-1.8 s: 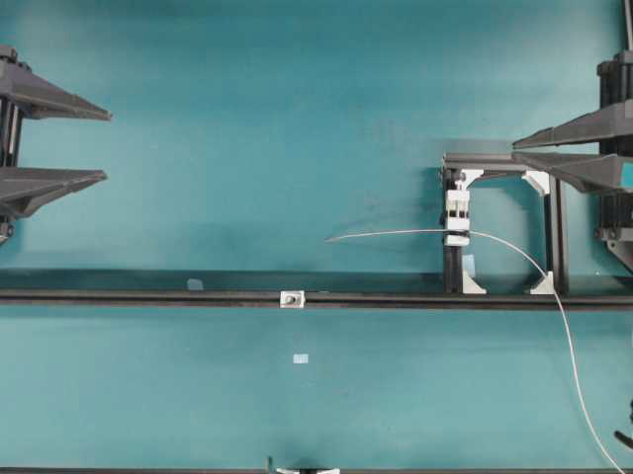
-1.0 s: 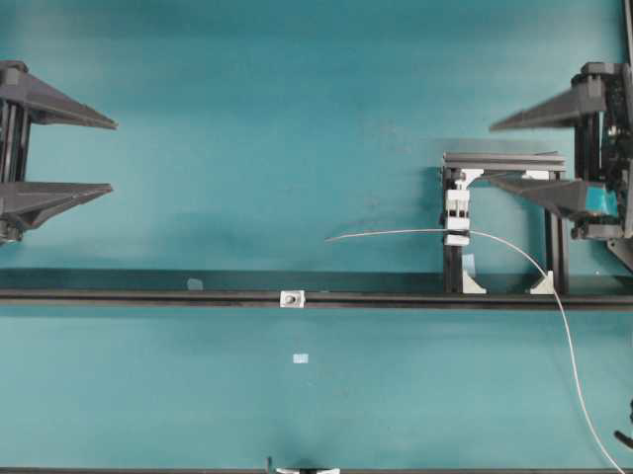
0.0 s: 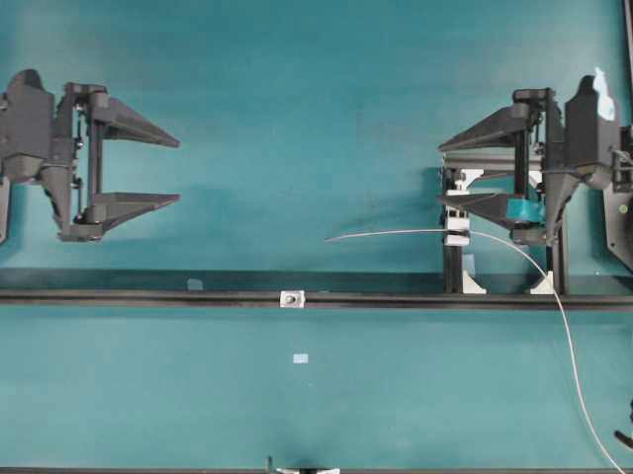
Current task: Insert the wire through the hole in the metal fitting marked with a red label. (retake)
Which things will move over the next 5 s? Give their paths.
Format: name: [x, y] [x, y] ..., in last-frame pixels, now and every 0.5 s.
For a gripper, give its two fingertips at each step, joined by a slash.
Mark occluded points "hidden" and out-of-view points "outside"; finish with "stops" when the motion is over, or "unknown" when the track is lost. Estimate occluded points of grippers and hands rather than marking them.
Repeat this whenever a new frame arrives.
thin white wire: [535, 265] [535, 265] [535, 265] [535, 265] [535, 265] [535, 265] [535, 265] [535, 264] [535, 264] [534, 263] [511, 272]
robot's left gripper: [179, 150]/[179, 200] [200, 157]/[200, 204] [205, 167]/[205, 201] stops
robot's right gripper: [448, 205]/[450, 148] [420, 223]/[423, 168] [396, 231]/[399, 178] [382, 238]/[385, 187] [373, 245]/[376, 194] [369, 247]/[373, 196] [370, 248]/[373, 198] [369, 232]/[370, 212] [369, 222]/[369, 221] [368, 220]/[368, 219] [380, 204]/[380, 204]

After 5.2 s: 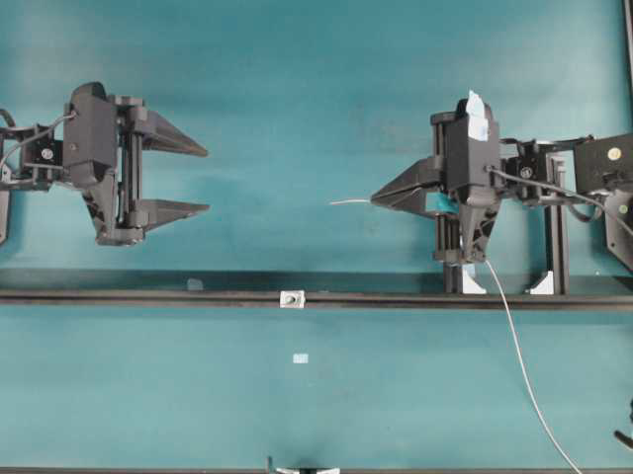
thin white wire: [496, 278] [497, 278] [493, 294] [488, 311] [483, 316] [481, 318] [480, 319] [478, 319] [477, 320] [474, 321] [471, 322]
robot's left gripper: [206, 167]/[207, 201] [214, 178]/[213, 213] [237, 210]/[234, 244] [252, 238]/[247, 273] [275, 271]/[268, 305] [277, 281]/[270, 314] [276, 289]/[268, 323] stops
robot's right gripper: [384, 201]/[384, 200] [389, 211]/[389, 210] [386, 250]/[386, 249] [379, 280]/[379, 279] [373, 301]/[373, 300] [369, 304]/[369, 303] [367, 303]/[367, 302] [366, 301]/[366, 300] [364, 303]/[364, 302] [362, 302]/[362, 301] [358, 304]/[358, 303]

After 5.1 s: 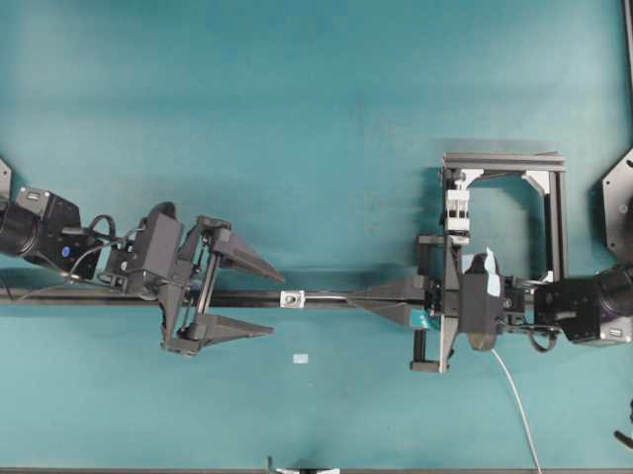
thin white wire: [470, 322] [462, 325] [451, 328] [443, 330] [435, 331] [431, 332] [430, 333] [430, 333] [432, 332] [432, 332] [427, 334]
robot's left gripper: [280, 292]/[273, 325] [280, 292]/[273, 325] [280, 292]/[273, 325] [280, 292]/[273, 325] [280, 292]/[272, 325] [280, 292]/[273, 325] [282, 293]/[275, 326] [279, 309]/[279, 309] stops
robot's right gripper: [357, 303]/[357, 302] [348, 301]/[348, 300] [337, 298]/[337, 297] [327, 301]/[327, 301] [320, 303]/[320, 302] [316, 305]/[316, 304] [315, 305]/[315, 304] [315, 305]/[315, 304] [315, 305]/[315, 304] [321, 316]/[323, 287] [320, 327]/[325, 275]

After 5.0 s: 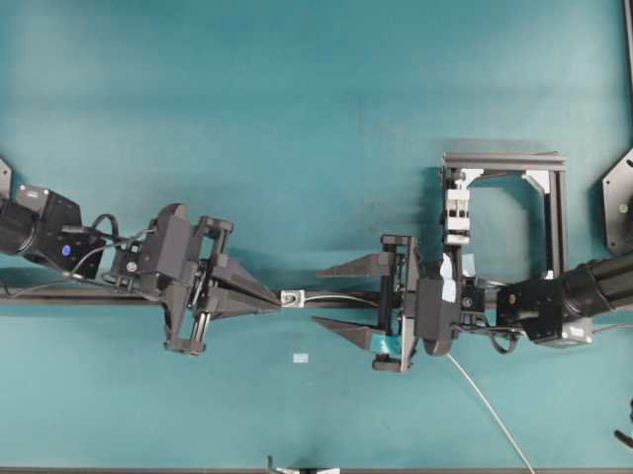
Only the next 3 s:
thin white wire: [428, 334] [399, 334] [387, 330] [381, 327] [381, 324] [373, 329] [372, 329]
robot's left gripper: [277, 310]/[277, 310] [246, 314]/[246, 314] [201, 312]/[201, 312] [179, 310]/[179, 310] [177, 307]/[177, 307] [183, 280]/[168, 325] [184, 273]/[172, 317]

